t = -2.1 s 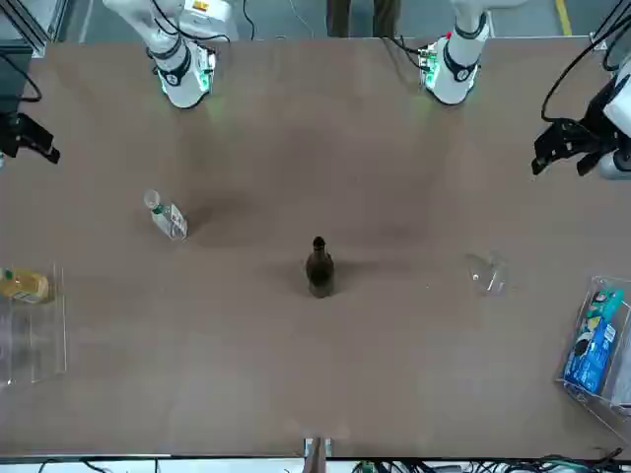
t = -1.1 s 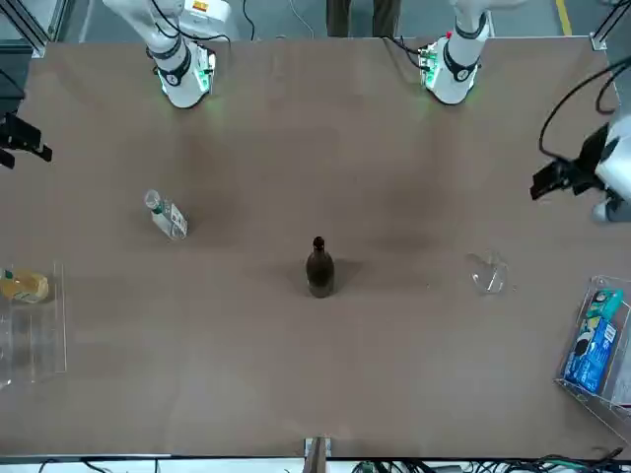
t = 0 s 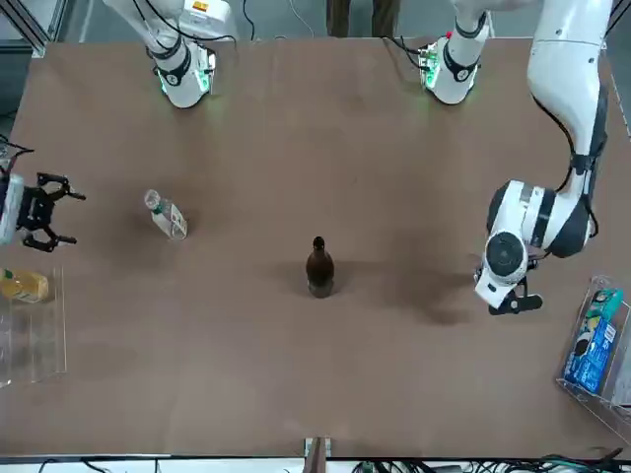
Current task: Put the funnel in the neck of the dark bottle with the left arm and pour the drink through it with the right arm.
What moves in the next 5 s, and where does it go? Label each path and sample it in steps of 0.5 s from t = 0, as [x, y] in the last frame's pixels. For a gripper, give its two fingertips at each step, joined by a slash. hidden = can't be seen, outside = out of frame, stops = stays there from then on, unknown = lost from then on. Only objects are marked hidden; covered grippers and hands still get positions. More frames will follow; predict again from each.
clear plastic funnel: hidden hidden hidden hidden [418, 230] [370, 227] [326, 227] [319, 227] stops
left gripper: [86, 198]/[77, 241] [112, 202]/[108, 242] [134, 205]/[132, 241] [148, 204]/[146, 240] [159, 203]/[157, 238] [167, 204]/[165, 239] [173, 207]/[171, 239] [176, 209]/[174, 236] [177, 211]/[175, 232] [177, 212]/[175, 231] [169, 210]/[167, 231]
right gripper: [479, 281]/[505, 287] [479, 279]/[497, 283] [476, 273]/[485, 276] [462, 257]/[468, 260] [443, 238]/[449, 240] [391, 230]/[396, 231] [345, 232]/[350, 233] [337, 232]/[342, 233] stops

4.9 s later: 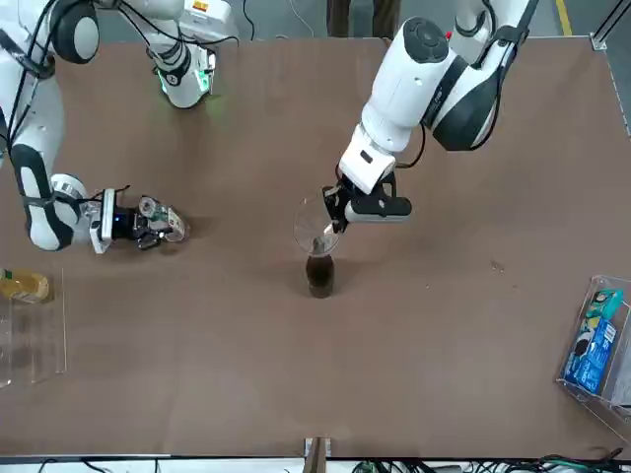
clear plastic bottle with green and white label: [164, 220] [133, 214] [124, 207] [126, 195] [155, 179] [188, 151] [209, 138] [231, 126] [253, 121] [269, 122] [285, 135]
left gripper: [175, 212]/[173, 232] [147, 204]/[144, 229] [137, 192]/[131, 222] [138, 181]/[126, 211] [168, 166]/[150, 188] [200, 137]/[175, 152] [221, 125]/[194, 136] [244, 114]/[215, 121] [266, 110]/[238, 114] [282, 111]/[255, 114] [299, 126]/[271, 128]
right gripper: [335, 232]/[340, 233] [333, 235]/[338, 236] [328, 231]/[352, 232] [339, 234]/[377, 230] [397, 244]/[433, 256] [408, 227]/[435, 260] [380, 223]/[395, 265] [354, 217]/[357, 266] [339, 208]/[337, 258] [330, 207]/[328, 258] [325, 206]/[323, 258]

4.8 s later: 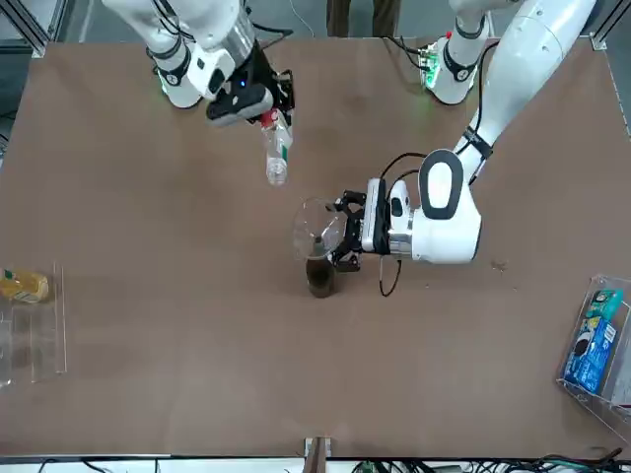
clear plastic bottle with green and white label: [278, 127] [296, 147] [308, 150] [310, 158] [313, 158] [315, 154] [317, 150] [318, 149] [317, 152] [307, 159] [276, 174]
left gripper: [292, 117]/[264, 119] [309, 138]/[282, 141] [319, 142]/[295, 145] [323, 148]/[298, 150] [326, 148]/[301, 150] [327, 144]/[303, 145] [329, 141]/[305, 141] [331, 142]/[305, 141] [330, 144]/[304, 144] [319, 150]/[293, 151] [287, 163]/[262, 167]
right gripper: [326, 206]/[324, 258] [323, 207]/[321, 257] [318, 210]/[317, 253] [316, 216]/[315, 250] [316, 221]/[315, 249] [316, 224]/[316, 251] [317, 228]/[317, 252] [317, 230]/[317, 254] [316, 230]/[316, 254] [315, 231]/[315, 254] [324, 231]/[324, 257]

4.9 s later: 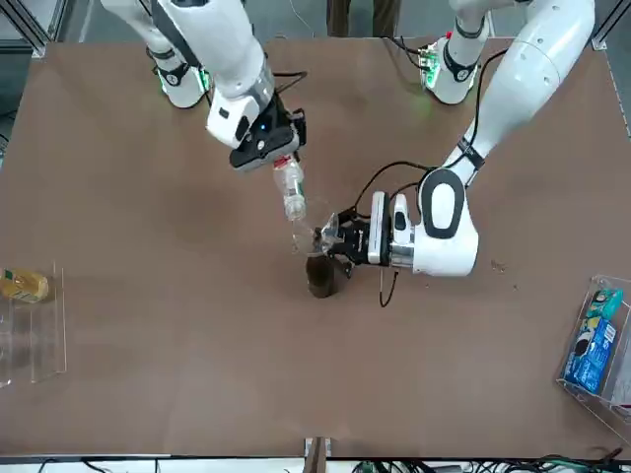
clear plastic bottle with green and white label: [289, 169] [222, 195] [155, 221] [108, 235] [110, 236] [141, 234] [163, 223] [170, 219] stops
left gripper: [300, 158]/[275, 161] [234, 185]/[210, 194] [169, 212]/[145, 227] [119, 224]/[100, 249] [116, 222]/[109, 251] [148, 223]/[147, 246] [171, 215]/[170, 236] [179, 211]/[177, 232] [178, 210]/[176, 234] [177, 208]/[175, 237] [172, 204]/[169, 240]
right gripper: [315, 231]/[315, 254] [358, 234]/[357, 266] [400, 237]/[399, 279] [443, 232]/[448, 281] [482, 209]/[506, 253] [511, 186]/[552, 210] [542, 177]/[588, 187] [554, 159]/[601, 161] [555, 156]/[601, 156] [557, 167]/[603, 166] [559, 176]/[605, 174]

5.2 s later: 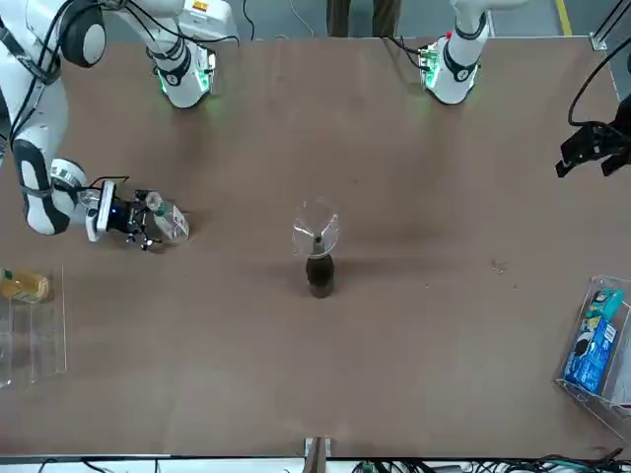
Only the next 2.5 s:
left gripper: [165, 201]/[161, 241] [147, 196]/[141, 233] [102, 176]/[95, 216] [66, 160]/[49, 195] [61, 144]/[29, 161] [59, 136]/[19, 139]
right gripper: [559, 176]/[605, 174] [559, 176]/[605, 174] [560, 176]/[606, 174] [588, 172]/[626, 171] [590, 173]/[629, 171] [577, 173]/[623, 171]

